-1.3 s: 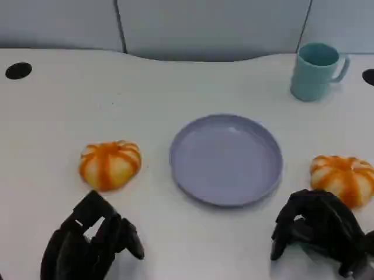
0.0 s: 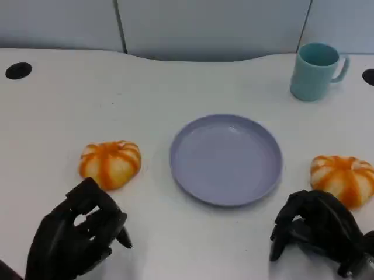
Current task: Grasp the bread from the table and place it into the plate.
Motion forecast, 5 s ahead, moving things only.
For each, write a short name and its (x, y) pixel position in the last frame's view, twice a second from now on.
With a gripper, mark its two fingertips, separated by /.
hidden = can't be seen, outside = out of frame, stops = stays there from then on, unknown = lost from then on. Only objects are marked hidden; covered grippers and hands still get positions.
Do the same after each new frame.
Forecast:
orange striped bread bun: (110, 165) (110, 165) (110, 165) (110, 165) (110, 165) (111, 163) (113, 163) (114, 158) (115, 153) (117, 148) (177, 123)
left black robot gripper: (129, 247)/(124, 218) (123, 224)/(130, 175) (117, 208)/(131, 142) (111, 200)/(125, 129) (106, 189)/(119, 133) (107, 187)/(118, 134) (107, 187)/(121, 139) (108, 182)/(122, 138) (109, 176)/(121, 135) (109, 170)/(120, 132) (159, 146)/(179, 108)
right black robot gripper: (272, 260)/(272, 238) (268, 260)/(268, 238) (264, 260)/(264, 238) stops

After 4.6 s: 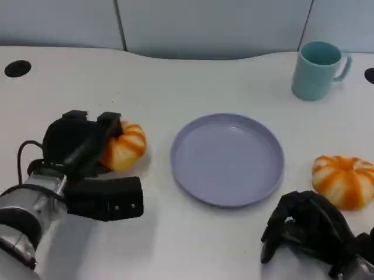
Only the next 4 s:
orange striped bread bun: (117, 146) (192, 117) (213, 143) (210, 167) (212, 171) stops
left black robot gripper: (109, 169)/(120, 132) (172, 141)/(194, 102) (192, 164)/(219, 128) (195, 170)/(222, 140) (201, 156)/(220, 103) (185, 145)/(195, 93) (154, 189)/(143, 149) (136, 235)/(116, 197) (130, 253)/(110, 214)

